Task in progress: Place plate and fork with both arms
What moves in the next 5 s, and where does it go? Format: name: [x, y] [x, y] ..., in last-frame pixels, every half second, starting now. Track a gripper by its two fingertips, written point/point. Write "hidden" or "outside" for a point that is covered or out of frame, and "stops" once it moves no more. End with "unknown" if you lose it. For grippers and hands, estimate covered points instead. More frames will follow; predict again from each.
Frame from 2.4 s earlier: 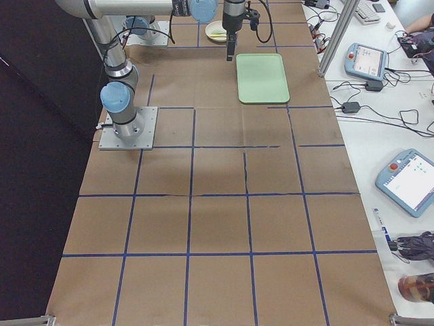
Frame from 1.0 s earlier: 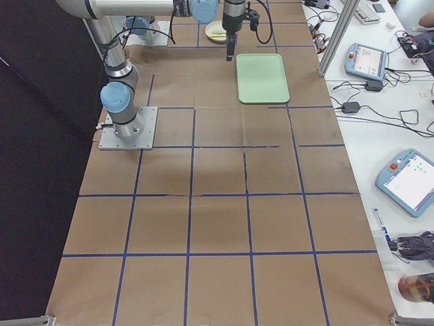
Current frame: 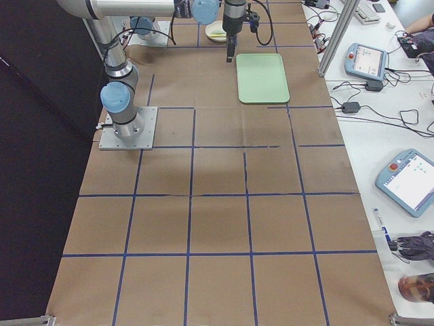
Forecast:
round white plate: [220, 31] [220, 31] [220, 31] [220, 31] [220, 31] [220, 31] [220, 31] [220, 31] [220, 33] [229, 39] [239, 46]
yellow fork: [220, 35] [220, 35] [220, 35] [220, 35] [220, 35] [220, 35] [220, 35] [220, 35] [221, 37] [230, 44] [239, 52]
pale green spoon: [221, 32] [221, 32] [221, 32] [221, 32] [221, 32] [221, 32] [221, 32] [221, 32] [222, 33] [231, 40] [241, 47]
robot's left gripper: outside/[218, 7] [219, 5]/[217, 12] [219, 12]/[217, 18] [221, 18]/[220, 22] [221, 20]/[220, 24] [220, 22]/[219, 25] [219, 22]/[219, 24] [219, 23]/[219, 24] [221, 23]/[221, 23] [225, 27]/[225, 27] [237, 37]/[237, 37]

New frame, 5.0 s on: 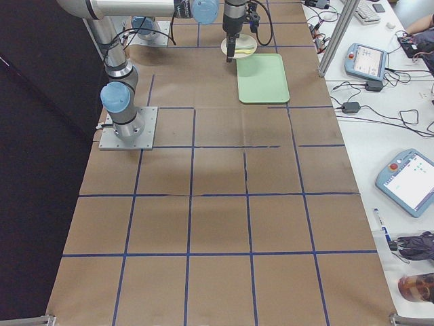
round white plate: [239, 46] [250, 58] [261, 70] stops
yellow fork: [239, 52] [251, 64] [262, 75] stops
pale green spoon: [241, 47] [252, 59] [263, 71] stops
robot's left gripper: [237, 37]/[237, 37] [254, 53]/[255, 53] [258, 59]/[258, 60] [259, 59]/[260, 60] [259, 60]/[260, 60] [260, 59]/[260, 60] [256, 48]/[259, 51] [241, 16]/[243, 24] outside/[223, 7] outside/[213, 5] [218, 1]/[217, 10]
robot's right gripper: [229, 48]/[229, 62] [229, 48]/[229, 62] [229, 48]/[229, 62] [229, 49]/[229, 62] [229, 48]/[230, 62] [232, 49]/[233, 62] [236, 49]/[236, 62] [240, 49]/[241, 63] [245, 49]/[246, 62] [248, 46]/[250, 60] [257, 43]/[258, 55]

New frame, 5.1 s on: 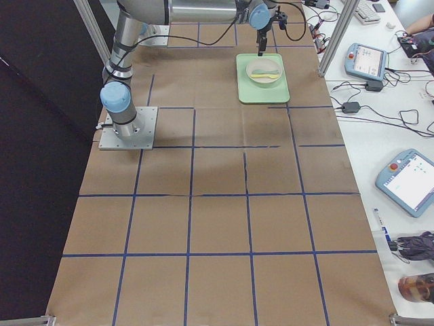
robot's right gripper: [258, 44]/[259, 56] [261, 52]/[261, 61] [262, 61]/[263, 67] [262, 67]/[263, 73] [261, 70]/[262, 76] [260, 72]/[261, 78] [260, 73]/[260, 79] [260, 75]/[261, 80] [262, 74]/[263, 76] [262, 68]/[263, 70] [265, 75]/[265, 77]

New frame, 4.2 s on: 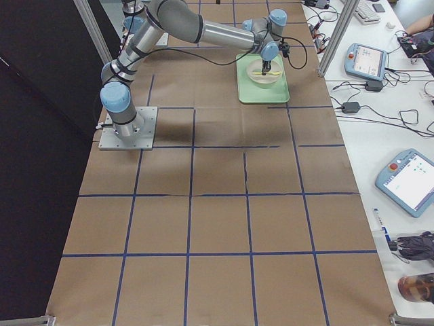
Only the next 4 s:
yellow fork: [267, 73] [268, 74] [269, 78] [267, 89] [265, 95] stops
robot's right gripper: [263, 72]/[263, 74] [263, 67]/[263, 70] [264, 80]/[265, 82] [261, 92]/[262, 94] [264, 89]/[265, 96] [261, 72]/[263, 84] [247, 64]/[250, 77] [230, 58]/[232, 71] [231, 54]/[233, 67]

